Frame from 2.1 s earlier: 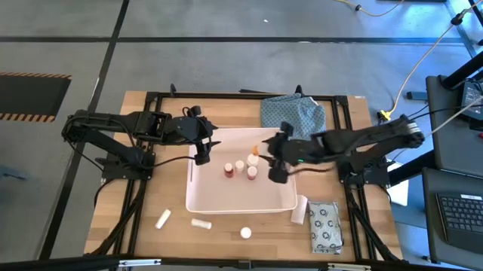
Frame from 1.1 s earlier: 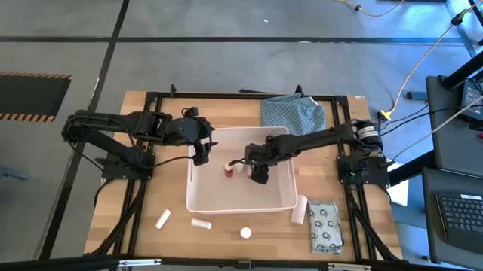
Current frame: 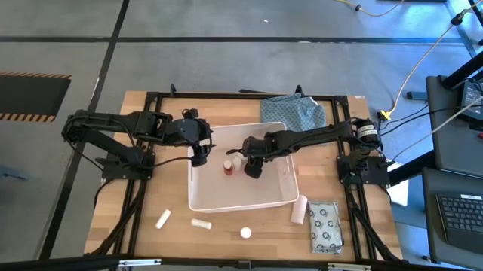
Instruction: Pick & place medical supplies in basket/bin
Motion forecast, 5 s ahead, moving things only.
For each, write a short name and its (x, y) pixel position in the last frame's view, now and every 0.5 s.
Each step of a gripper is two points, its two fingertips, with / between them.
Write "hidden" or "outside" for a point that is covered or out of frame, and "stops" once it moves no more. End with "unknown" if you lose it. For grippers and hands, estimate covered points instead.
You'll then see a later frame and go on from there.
robot's left gripper: (213, 132)/(215, 144) (213, 132)/(215, 144) (213, 132)/(215, 144) (209, 136)/(210, 149) (195, 141)/(197, 153) (168, 164)/(173, 173) (166, 196)/(173, 205) (159, 204)/(167, 211) (164, 212)/(171, 221) stops
robot's right gripper: (252, 162)/(257, 153) (251, 163)/(257, 153) (251, 160)/(257, 150) (254, 149)/(261, 136) (278, 157)/(285, 143) (287, 159)/(295, 146) (287, 156)/(294, 143) (287, 155)/(294, 141) (287, 151)/(294, 138) stops

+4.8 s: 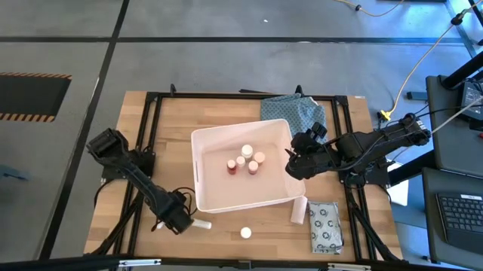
white gauze roll: (164, 219) (159, 218) hidden (174, 149) (211, 156) (233, 172) (236, 180) hidden hidden (229, 187) (229, 187)
robot's left gripper: (161, 214)/(169, 222) (162, 215)/(164, 218) (157, 185)/(159, 187) (178, 147)/(180, 150) (219, 155)/(219, 159) (238, 174)/(238, 177) (239, 182)/(239, 185) (229, 181)/(229, 184) (229, 177)/(229, 186) (222, 169)/(222, 180) (201, 171)/(202, 182)
robot's right gripper: (286, 150)/(294, 137) (286, 150)/(294, 137) (286, 150)/(294, 137) (285, 151)/(294, 138) (290, 149)/(298, 137) (305, 143)/(312, 133) (306, 146)/(312, 136) stops

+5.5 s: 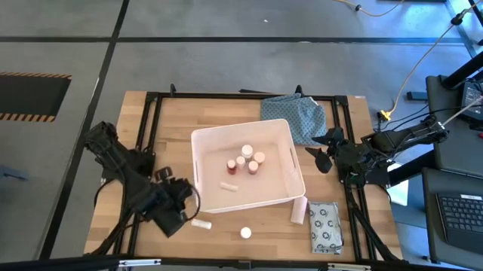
white gauze roll: (202, 224) (202, 224) (202, 224) (202, 223) (202, 224) (192, 236) (215, 181) (235, 176) hidden (229, 196) (229, 196)
robot's left gripper: (181, 188)/(185, 198) (187, 217)/(187, 228) (196, 220)/(196, 231) (199, 219)/(199, 230) (199, 223)/(198, 226) (189, 235)/(188, 238) (211, 182)/(211, 185) (230, 177)/(230, 180) (231, 186)/(231, 188) (226, 186)/(226, 192) (227, 180)/(227, 189)

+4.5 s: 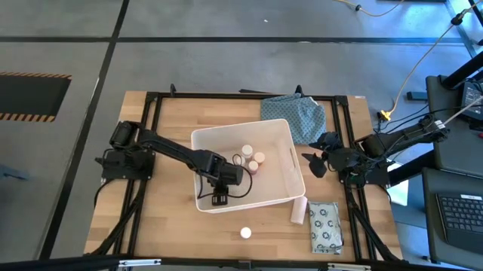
white gauze roll: hidden hidden hidden (228, 187) (228, 187) (228, 187) (228, 187) (230, 189) (231, 191) (234, 195) (234, 196)
white gauze roll: (229, 196) (229, 196) (229, 196) (229, 196) (229, 196) (229, 196) (229, 197) (231, 199) (232, 201) (235, 205) (235, 205)
robot's left gripper: (226, 186)/(226, 192) (227, 180)/(227, 189) (207, 129)/(209, 139) (174, 114)/(179, 122) (184, 125)/(187, 132) (184, 114)/(188, 118) (188, 113)/(191, 116) (199, 118)/(202, 121) (208, 129)/(211, 133) (208, 135)/(210, 143) (201, 139)/(203, 146)

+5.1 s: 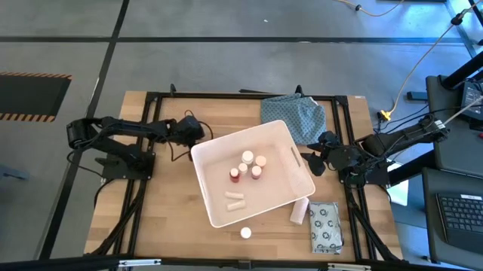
white plastic bin: (251, 173) (252, 176) (252, 179) (252, 180) (252, 181) (252, 181) (252, 181) (251, 182) (242, 189) (229, 193) (226, 194)
orange pill bottle: (260, 163) (260, 164) (259, 166) (259, 166) (259, 166) (259, 166) (259, 166) (258, 168) (253, 176) (245, 181) (243, 183)
white gauze roll: (234, 196) (235, 199) (237, 202) (237, 203) (238, 204) (238, 204) (238, 204) (236, 205) (225, 209) (213, 210) (210, 211)
white gauze roll: (235, 205) (237, 209) (239, 212) (240, 213) (241, 214) (241, 214) (241, 214) (238, 215) (226, 219) (213, 221) (208, 222)
clear packet with thin tool: hidden hidden hidden hidden hidden (207, 120) (216, 126) (227, 134) (232, 141) (232, 148) (230, 159)
robot's left gripper: (202, 140)/(204, 146) (210, 148)/(210, 154) (211, 154)/(210, 160) (206, 153)/(206, 161) (204, 157)/(204, 161) (198, 136)/(198, 138) (203, 119)/(203, 121) (218, 140)/(218, 142) (221, 146)/(221, 148) (221, 152)/(221, 154) (220, 159)/(219, 161)
robot's right gripper: (300, 154)/(307, 147) (300, 154)/(307, 147) (300, 154)/(307, 147) (300, 154)/(307, 147) (300, 154)/(307, 147) (300, 154)/(307, 147) (300, 154)/(307, 147) (305, 177)/(309, 168) (299, 194)/(300, 185) (284, 206)/(285, 197) (284, 208)/(283, 199)

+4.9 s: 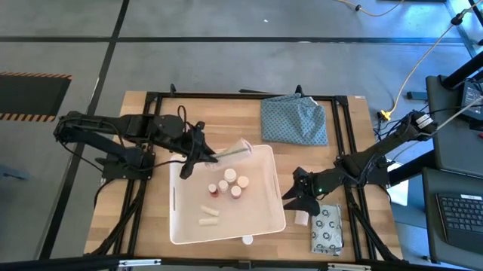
white gauze roll: (208, 221) (207, 223) (205, 225) (203, 226) (201, 228) stops
clear packet with thin tool: (230, 154) (229, 177) (228, 199) (227, 218) (226, 220) stops
pink bandage roll: (303, 211) (303, 211) (303, 211) (303, 211) (303, 211) (303, 211) (303, 211) (303, 211) (304, 211) (306, 211) (311, 205)
robot's left gripper: (218, 158)/(218, 159) (227, 175)/(227, 177) (235, 202)/(235, 204) (234, 214)/(234, 216) (234, 213)/(233, 220) (233, 208)/(233, 216) (215, 150)/(217, 158) (195, 150)/(196, 155) (184, 148)/(185, 153) stops
robot's right gripper: (283, 209)/(283, 199) (286, 201)/(288, 191) (288, 199)/(290, 188) (289, 199)/(291, 188) (289, 199)/(291, 188) (289, 199)/(291, 188) (299, 186)/(308, 180) (297, 201)/(307, 198) (299, 210)/(312, 208) (299, 211)/(310, 208) (304, 207)/(310, 204)

